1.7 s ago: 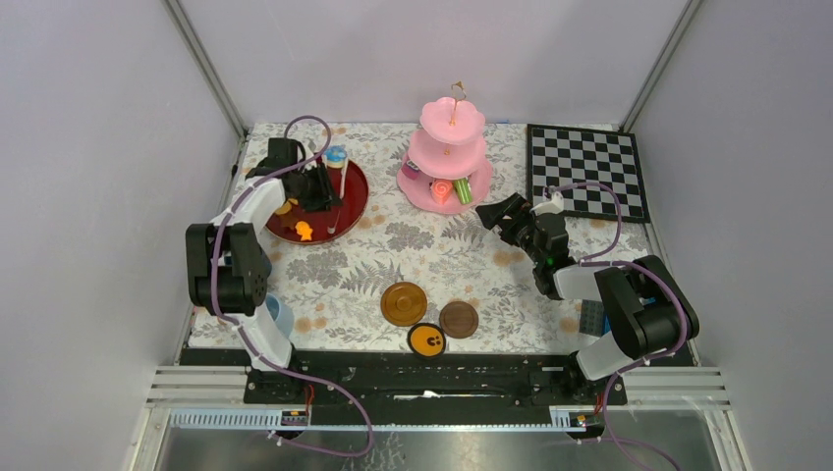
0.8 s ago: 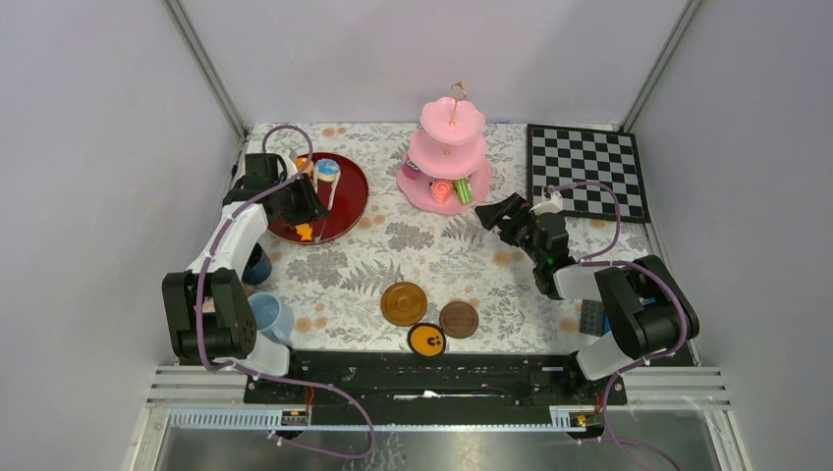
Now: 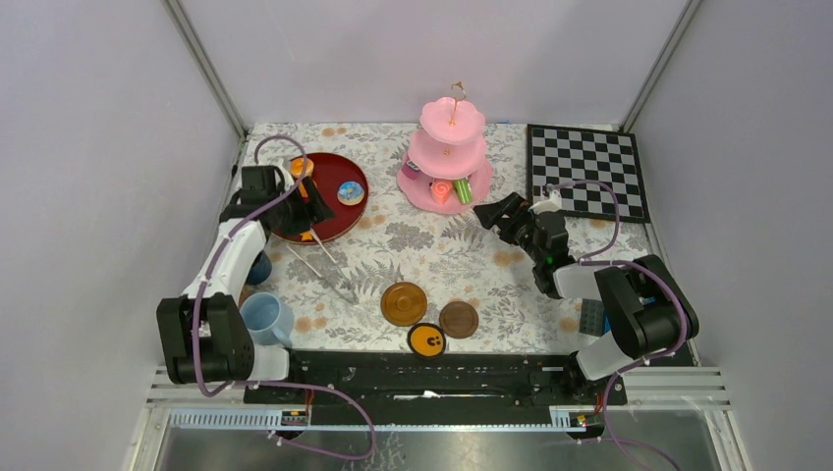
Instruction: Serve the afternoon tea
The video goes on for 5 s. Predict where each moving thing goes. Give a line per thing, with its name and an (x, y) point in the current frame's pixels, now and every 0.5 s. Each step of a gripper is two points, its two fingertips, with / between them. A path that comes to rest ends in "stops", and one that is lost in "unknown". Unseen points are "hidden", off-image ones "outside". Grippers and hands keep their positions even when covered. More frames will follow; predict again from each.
metal tongs with white tips: (324, 269) (326, 268) (328, 269) (337, 264) (349, 255) (354, 245) (360, 236) (374, 238) (393, 242) stops
robot's left gripper: (311, 227)/(334, 216) (308, 271)/(320, 254) (318, 268)/(322, 263) (326, 257)/(326, 257) (336, 246)/(336, 246) (340, 247)/(340, 247) (322, 236)/(322, 236) (332, 242)/(332, 242) (339, 225)/(368, 214) (346, 244)/(377, 237) (345, 246)/(377, 240)
robot's right gripper: (476, 207)/(496, 218) (474, 207)/(494, 218) (454, 212)/(478, 217) (377, 243)/(402, 235) (352, 262)/(372, 253) (358, 252)/(362, 250) (366, 233)/(367, 233) (376, 241)/(376, 241) (412, 242)/(413, 242) (412, 230)/(412, 231) (407, 243)/(410, 244)

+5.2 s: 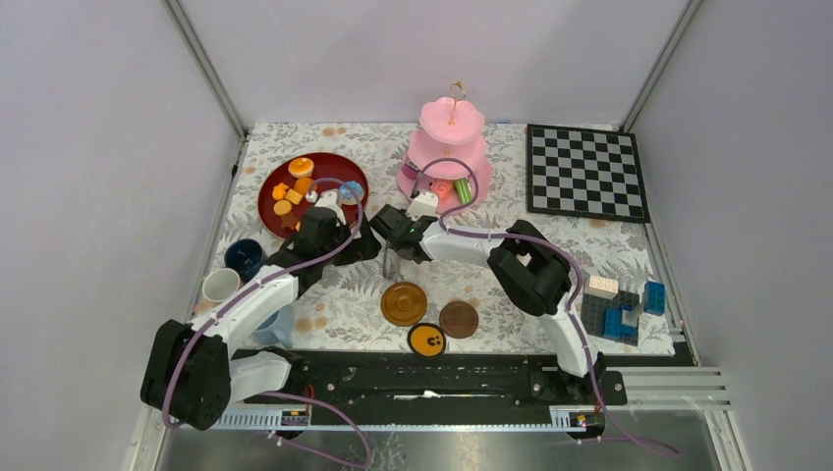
metal tongs with white tips: (394, 241) (396, 239) (398, 237) (400, 235) (393, 233) (382, 227) (366, 219) (346, 207) (325, 195) (319, 186) (326, 189)
robot's left gripper: (348, 251)/(379, 245) (360, 261)/(390, 259) (375, 255)/(404, 258) (384, 248)/(413, 252) (390, 246)/(408, 248) (384, 243)/(399, 245) (349, 220)/(364, 219) (322, 218)/(333, 216) (320, 214)/(336, 213) (322, 213)/(338, 211) (329, 202)/(345, 203)
robot's right gripper: (401, 241)/(414, 245) (423, 212)/(458, 220) (475, 217)/(506, 224) stops

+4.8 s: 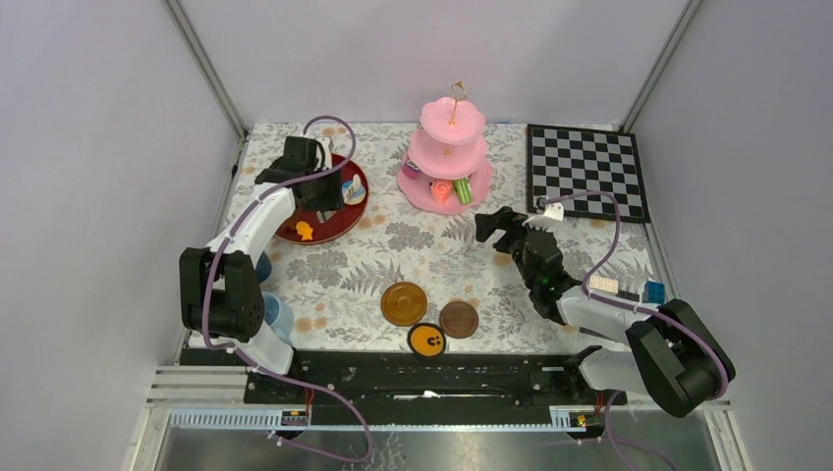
metal tongs with white tips: (323, 182) (333, 203) (343, 224) (355, 229) (360, 230) (350, 230) (348, 228) (347, 225) (340, 209) (332, 191) (336, 190)
robot's left gripper: (327, 207)/(343, 206) (331, 203)/(348, 204) (332, 204)/(350, 207) (326, 225)/(360, 227) (338, 252)/(371, 253) (334, 255)/(363, 254) (339, 250)/(363, 247) (347, 242)/(362, 240) (340, 228)/(353, 227) (321, 205)/(337, 203) (329, 209)/(343, 208)

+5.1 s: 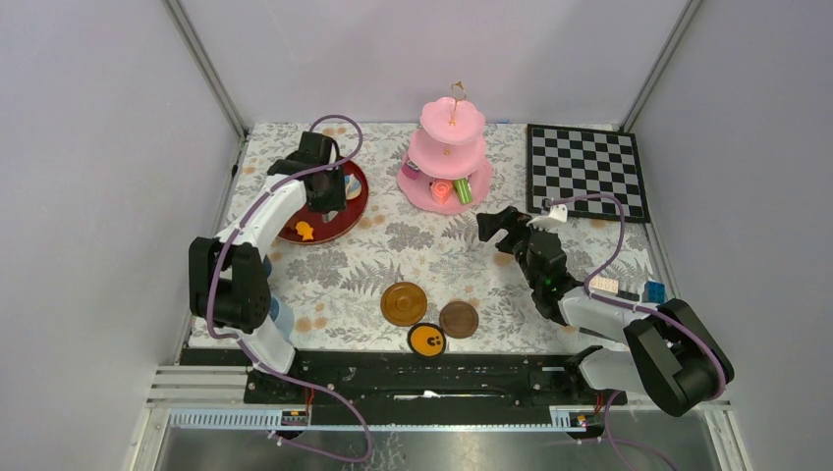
blue iced donut: (349, 187) (349, 187) (349, 187) (349, 187) (350, 185) (350, 184) (345, 175) (360, 152) (404, 132) (423, 134) hidden
metal tongs with white tips: (337, 190) (337, 190) (337, 190) (338, 190) (340, 193) (341, 192) (336, 185) (348, 174) (386, 157) (407, 155) (413, 154)
robot's left gripper: (329, 210)/(343, 209) (327, 210)/(343, 209) (327, 210)/(343, 209) (328, 209)/(344, 208) (330, 214)/(346, 213) (332, 210)/(345, 209) (329, 206)/(341, 205) (330, 191)/(343, 191) (382, 171)/(395, 174) (402, 169)/(414, 172) (405, 168)/(416, 172)
robot's right gripper: (479, 214)/(506, 222) (479, 213)/(506, 222) (480, 213)/(507, 222) (480, 213)/(507, 222) (480, 213)/(507, 222) (481, 213)/(507, 221) (480, 213)/(506, 222) (481, 213)/(508, 221) (495, 209)/(524, 219) (500, 210)/(529, 220) (502, 210)/(530, 221)

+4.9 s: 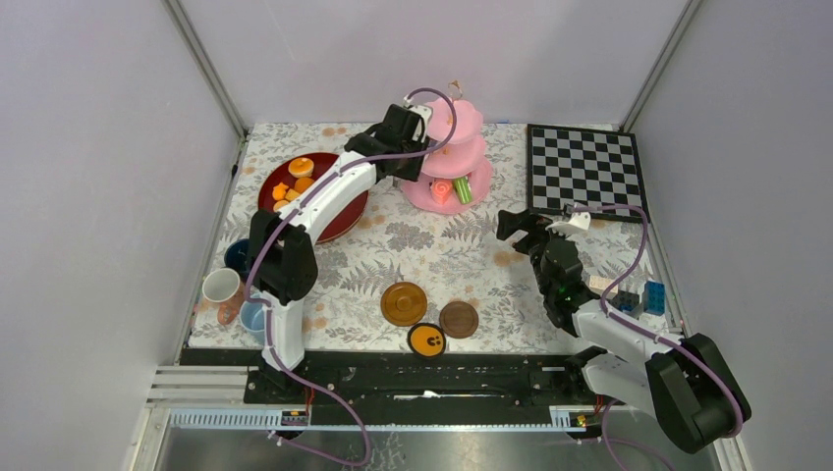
metal tongs with white tips: (415, 154) (399, 157) (383, 160) (367, 164) (351, 167) (303, 174) (298, 173) (302, 183) (304, 191) stops
robot's left gripper: (405, 169)/(416, 173) (403, 166)/(417, 171) (402, 166)/(418, 171) (396, 163)/(411, 168) (363, 182)/(379, 187) (282, 194)/(300, 191) (279, 189)/(296, 185) (285, 180)/(301, 176) (296, 217)/(319, 211) stops

